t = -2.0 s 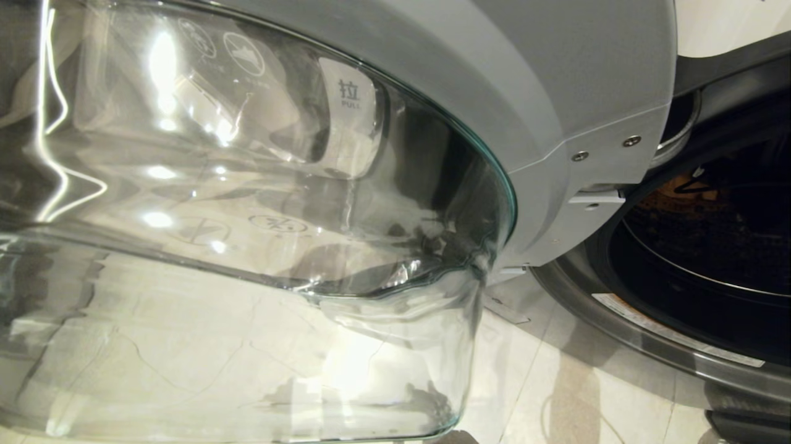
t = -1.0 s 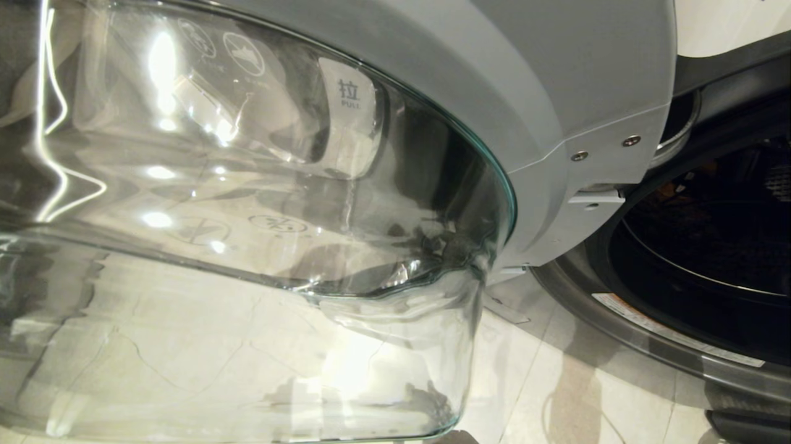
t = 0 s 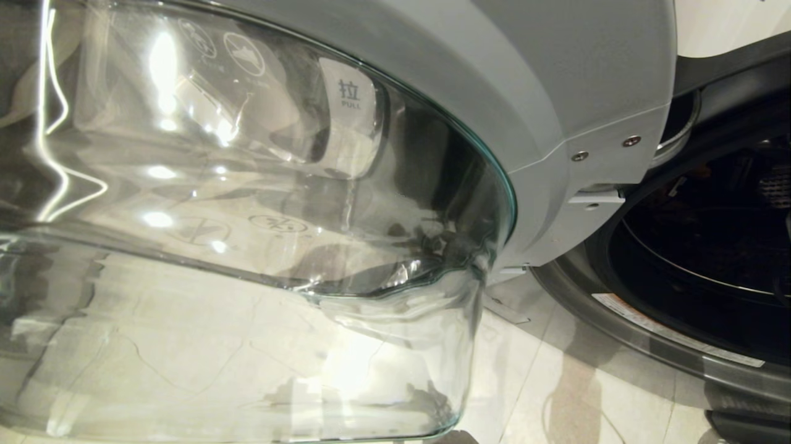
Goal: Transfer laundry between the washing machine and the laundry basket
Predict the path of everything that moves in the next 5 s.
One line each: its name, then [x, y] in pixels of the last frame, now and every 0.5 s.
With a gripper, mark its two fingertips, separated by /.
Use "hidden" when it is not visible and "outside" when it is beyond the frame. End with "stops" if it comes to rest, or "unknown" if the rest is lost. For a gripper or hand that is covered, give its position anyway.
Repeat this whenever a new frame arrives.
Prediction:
yellow garment: [661, 197] [659, 201] [660, 204] [674, 203] [693, 209] [708, 232] [719, 258] [716, 273] [710, 275] [699, 286] [689, 296]
round glass washer door: [266, 191] [266, 191] [266, 191] [266, 191] [266, 191] [266, 191] [266, 191] [266, 191] [266, 190] [272, 187] [283, 192]
right gripper: [645, 180]/[650, 185] [647, 178]/[652, 183] [644, 180]/[648, 185] [654, 189]/[655, 194] [684, 210]/[681, 216] [728, 241]/[724, 250] [757, 272]/[753, 280] [757, 295]/[752, 304] [753, 292]/[748, 301] [751, 298]/[746, 307] [749, 302]/[745, 310]

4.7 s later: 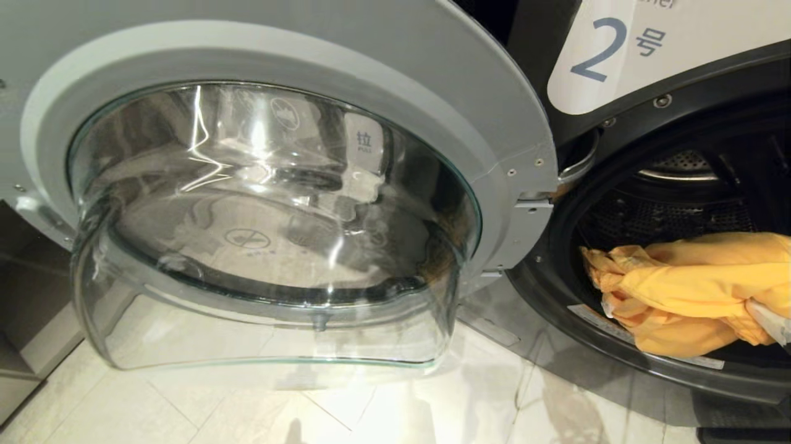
yellow garment: [693, 291] [685, 300] [680, 307] [674, 314] [677, 317] [670, 319] [647, 313] [609, 300] [552, 312] [512, 325] [506, 324]
round glass washer door: [274, 187] [291, 197] [247, 213] [199, 229] [108, 295] [63, 365] [43, 404] [30, 418] [25, 424] stops
right gripper: [750, 300]/[745, 308] [748, 304]/[744, 312] [744, 307]/[740, 314] [739, 309]/[736, 317] [737, 311]/[733, 318] [734, 312]/[730, 320] [706, 301]/[705, 310] [658, 279]/[662, 291] [626, 265]/[613, 275] [627, 271]/[588, 281] [666, 314]/[623, 327]

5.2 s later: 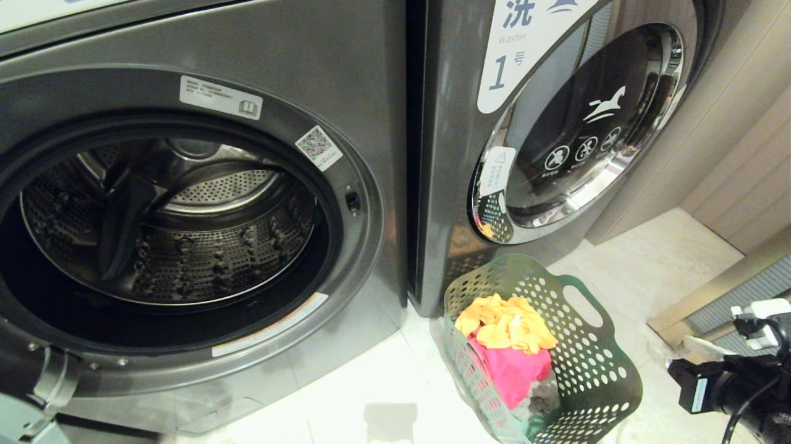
yellow garment: [506, 324] [506, 324] [506, 324] [506, 324] [506, 324] [503, 338] [501, 351] [499, 362] [531, 380] [580, 402] [630, 423]
round glass washer door: [25, 424] [25, 424] [25, 424] [25, 424] [25, 424] [30, 415] [35, 407] [39, 402] [60, 380] [90, 349] [120, 319]
right gripper: [686, 338]/[645, 352] [743, 406]/[702, 412] outside outside outside outside outside outside outside outside outside

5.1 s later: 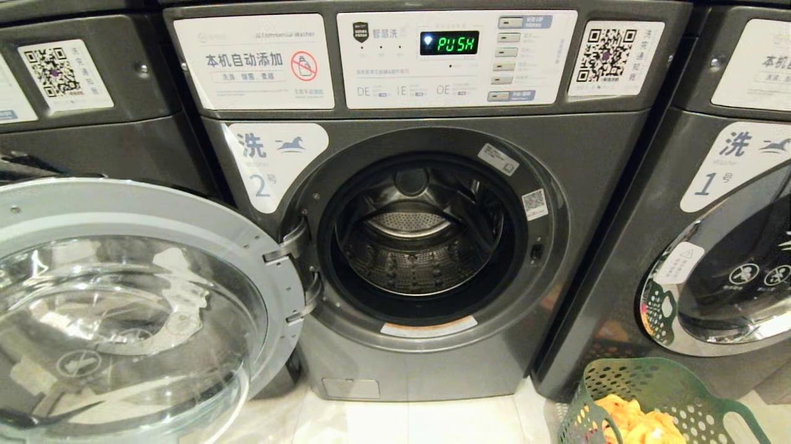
yellow garment: [637, 425] [626, 399] [617, 380] stops
round glass washer door: [124, 314] [144, 281] [156, 261] [157, 259] [156, 259] [156, 258] [155, 265] [153, 277] [151, 288] [252, 291] [407, 254]
left gripper: outside outside outside outside outside [74, 150]/[70, 157] [88, 149]/[84, 157] [89, 151]/[85, 161] [91, 153]/[86, 164] [183, 168]/[178, 181] [301, 170]/[296, 182]

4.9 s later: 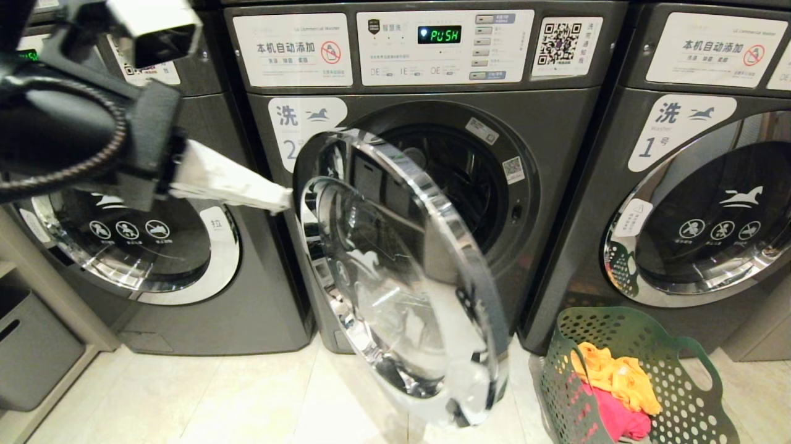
round glass washer door: [400, 274] [425, 206] [424, 205] [429, 214] [431, 232] [427, 241] [430, 230] [429, 217] [424, 205] stops
left gripper: [292, 192]/[287, 206] [317, 114]/[314, 124] [220, 121]/[216, 130] [164, 107]/[162, 118] [124, 118]/[122, 130] [129, 139]/[127, 152] [134, 143]/[132, 156] [132, 135]/[130, 147] [107, 132]/[106, 146] [97, 140]/[96, 152] [98, 158]/[97, 170]
right gripper: outside outside outside [727, 312]/[723, 323] [557, 270]/[556, 279] [510, 281]/[507, 291] [522, 267]/[520, 276] [526, 240]/[525, 250] [515, 216]/[514, 226] [507, 207]/[506, 215] [510, 153]/[509, 162]

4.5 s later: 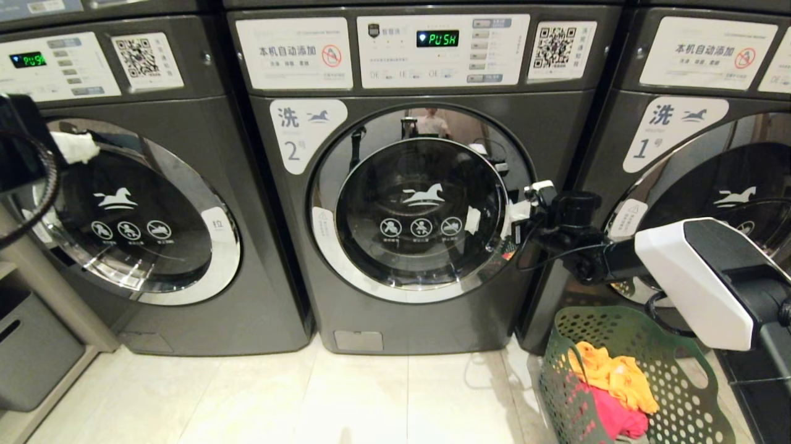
yellow garment: [613, 376] [613, 375] [614, 374] [614, 372] [614, 372] [618, 364] [622, 354] [625, 348] stops
round glass washer door: [421, 201] [421, 200] [421, 199] [422, 199] [423, 200] [424, 183] [425, 164] [425, 153] stops
left gripper: [96, 141]/[95, 153] [99, 159]/[97, 171] [101, 178]/[99, 190] [100, 194]/[99, 207] [61, 187]/[62, 201] [53, 197]/[55, 211] [51, 209]/[53, 223] [53, 216]/[55, 231] [52, 215]/[55, 231] [54, 216]/[56, 232] [57, 219]/[59, 235]
right gripper: [507, 206]/[506, 215] [511, 149]/[509, 158] [514, 92]/[513, 101] [516, 39]/[515, 47] [494, 26]/[494, 35] [499, 21]/[498, 30] [509, 18]/[507, 27] [518, 8]/[516, 18] [522, 7]/[520, 17] stops

